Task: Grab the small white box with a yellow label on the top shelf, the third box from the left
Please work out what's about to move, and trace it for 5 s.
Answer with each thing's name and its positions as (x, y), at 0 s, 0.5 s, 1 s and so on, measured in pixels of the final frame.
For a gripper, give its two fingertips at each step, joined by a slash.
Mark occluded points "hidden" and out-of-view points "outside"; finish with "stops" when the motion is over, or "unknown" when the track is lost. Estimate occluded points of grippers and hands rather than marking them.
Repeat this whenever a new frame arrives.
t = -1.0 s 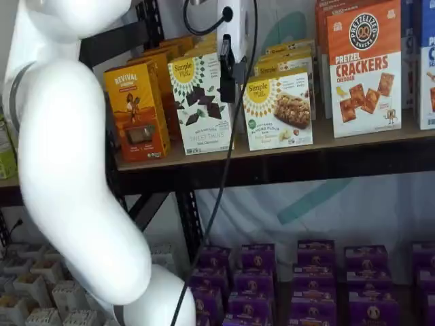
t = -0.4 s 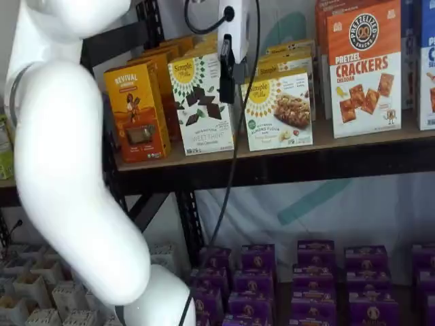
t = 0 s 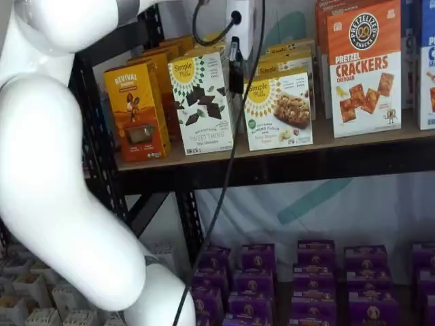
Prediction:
small white box with yellow label: (277, 111) (277, 111) (277, 111) (277, 111) (277, 111) (277, 110) (277, 110) (277, 111) (277, 111) (264, 111) (251, 123)
gripper: (236, 91)/(246, 62) (259, 94)/(265, 65) (266, 99)/(271, 74) (266, 107)/(271, 88) (267, 109)/(272, 92) (268, 107)/(271, 94) (269, 105)/(272, 94) (270, 104)/(272, 95) (270, 104)/(273, 96) (258, 101)/(261, 94) (242, 111)/(245, 103)

